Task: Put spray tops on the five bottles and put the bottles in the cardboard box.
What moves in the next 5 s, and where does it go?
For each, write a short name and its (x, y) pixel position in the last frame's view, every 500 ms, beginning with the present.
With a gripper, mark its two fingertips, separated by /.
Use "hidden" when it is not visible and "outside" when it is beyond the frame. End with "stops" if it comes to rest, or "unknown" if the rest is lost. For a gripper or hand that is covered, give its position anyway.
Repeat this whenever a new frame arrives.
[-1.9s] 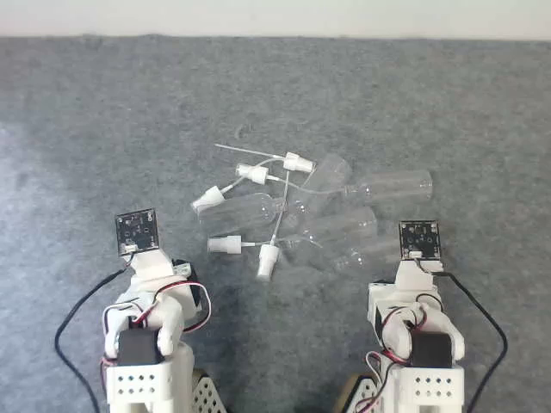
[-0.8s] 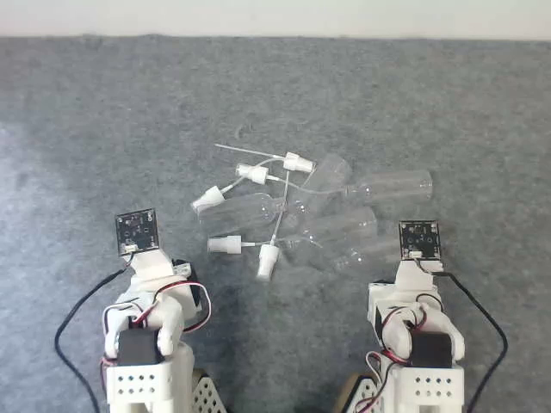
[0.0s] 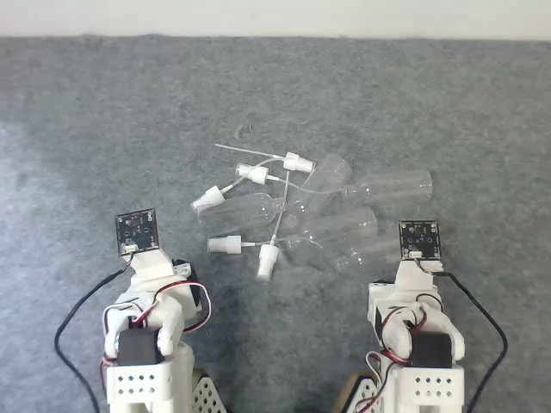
left gripper: (167, 269)/(174, 268) (167, 269)/(174, 268) (139, 279)/(146, 278) (135, 280)/(142, 279) (132, 282)/(138, 281) (128, 283)/(135, 282) (125, 284)/(132, 282) (122, 284)/(129, 283) stops
right gripper: (392, 287)/(399, 287) (392, 287)/(399, 287) (392, 287)/(399, 287) (371, 263)/(379, 260) (349, 238)/(359, 232) (321, 228)/(332, 217) (282, 239)/(294, 223) (243, 251)/(255, 228) (220, 256)/(232, 230) (227, 255)/(236, 232) (229, 246)/(236, 232)

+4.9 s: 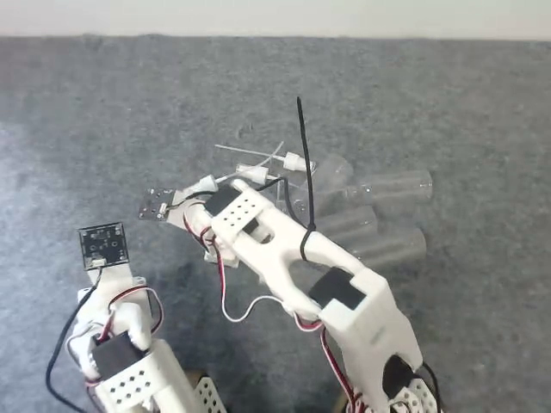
white spray top: hidden hidden hidden (216, 176) (248, 184) (295, 185) (332, 178) (356, 172) stops
white spray top: (271, 246) hidden hidden hidden hidden (329, 292) stops
left gripper: (121, 285)/(127, 283) (121, 285)/(127, 283) (121, 285)/(127, 283) (121, 285)/(127, 283) (121, 285)/(127, 283) (119, 283)/(126, 282) (97, 257)/(108, 255) (78, 223)/(94, 221) (120, 216)/(137, 220) (166, 228)/(187, 246) (196, 221)/(220, 247)
right gripper: (231, 250)/(237, 236) (224, 231)/(232, 218) (215, 208)/(226, 196) (203, 180)/(220, 167) (230, 187)/(255, 172) (277, 180)/(303, 172) (316, 163)/(342, 164) (344, 153)/(368, 157) stops

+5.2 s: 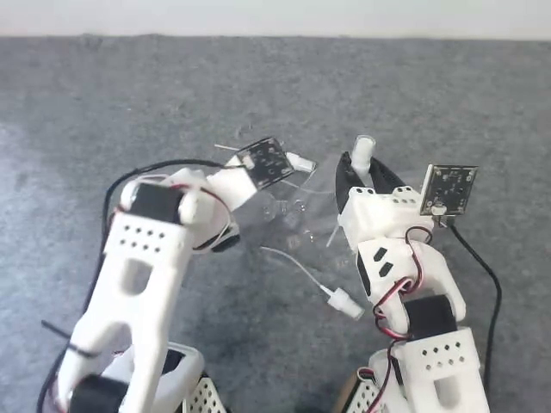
clear plastic bottle: (241, 208) (241, 208) (241, 208) (239, 206) (237, 206) (234, 205) (213, 184) (211, 186) (215, 183) (220, 177) (226, 182)
left gripper: (206, 217)/(231, 244) (225, 201)/(244, 235) (234, 192)/(252, 227) (233, 190)/(250, 223) (231, 191)/(248, 224) (227, 192)/(242, 226) (209, 175)/(225, 209) (199, 181)/(218, 213) (198, 186)/(224, 208) (201, 181)/(235, 189) (209, 173)/(244, 179)

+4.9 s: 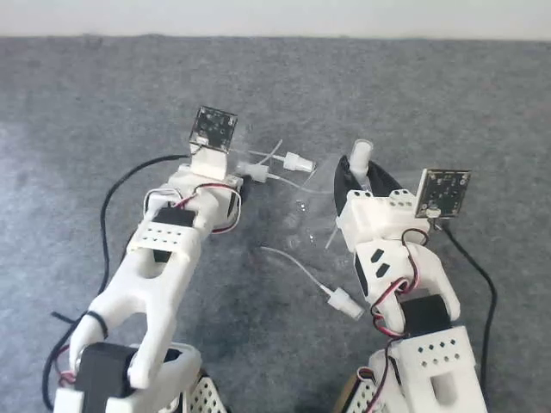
white spray top: (356, 174) (356, 174) (356, 174) (356, 174) (356, 174) (356, 174) (356, 174) (356, 174) (356, 174) (388, 172) (422, 170)
clear plastic bottle: (226, 183) (225, 176) (224, 172) (236, 171) (245, 160) (249, 157) (255, 168) (259, 192) (259, 198) stops
left gripper: (208, 176)/(243, 183) (211, 162)/(249, 163) (207, 164)/(249, 163) (219, 161)/(262, 165) (228, 150)/(267, 157) (231, 144)/(269, 152) (226, 152)/(267, 163) (210, 153)/(254, 159) (197, 154)/(242, 156) (208, 157)/(251, 170) (228, 159)/(267, 186)
right gripper: (344, 155)/(368, 160) (344, 155)/(368, 160) (344, 155)/(368, 160) (344, 155)/(368, 160) (344, 155)/(368, 160) (344, 155)/(368, 160) (344, 155)/(368, 160) (344, 155)/(368, 160) (344, 155)/(368, 160) (378, 152)/(402, 160) (415, 149)/(439, 160)

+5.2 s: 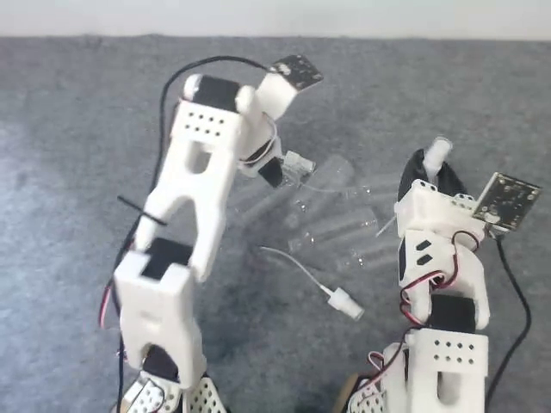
clear plastic bottle: (259, 198) (258, 197) (251, 199) (241, 203) (239, 204) (237, 204) (235, 205) (229, 208) (223, 211) (228, 202) (235, 188)
left gripper: (239, 156)/(278, 187) (253, 166)/(292, 200) (245, 179)/(281, 216) (229, 190)/(259, 231) (228, 193)/(256, 231) (227, 196)/(253, 231) (226, 198)/(250, 230) (222, 196)/(248, 225) (218, 195)/(246, 220) (220, 185)/(255, 201) (223, 171)/(264, 174)
right gripper: (421, 149)/(444, 161) (422, 147)/(445, 160) (422, 147)/(445, 159) (422, 147)/(444, 159) (420, 147)/(443, 159) (418, 147)/(441, 159) (416, 147)/(439, 158) (413, 147)/(437, 158) stops

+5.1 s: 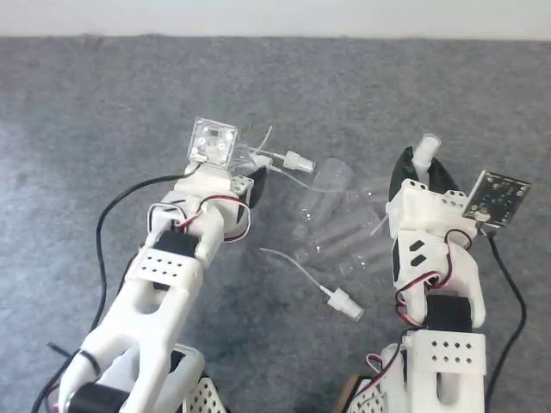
white spray top: (417, 167) (416, 167) (414, 167) (411, 166) (408, 167) (405, 167) (403, 168) (403, 168) (402, 168) (395, 170) (391, 171)
clear plastic bottle: (236, 185) (235, 183) (236, 181) (243, 172) (244, 181) (245, 189) (246, 196) stops
left gripper: (224, 168)/(265, 169) (221, 160)/(265, 162) (222, 157)/(263, 161) (223, 153)/(267, 152) (219, 160)/(269, 165) (215, 167)/(271, 179) (209, 174)/(270, 190) (189, 178)/(247, 184) (151, 174)/(177, 173) (121, 182)/(127, 182) (102, 187)/(108, 186)
right gripper: (410, 146)/(434, 157) (409, 146)/(433, 157) (406, 146)/(430, 157) (402, 146)/(426, 157) (399, 147)/(423, 157) (395, 148)/(420, 157) (393, 149)/(418, 157) (393, 149)/(418, 157) (391, 149)/(416, 156) (383, 152)/(408, 156) (377, 155)/(403, 157)

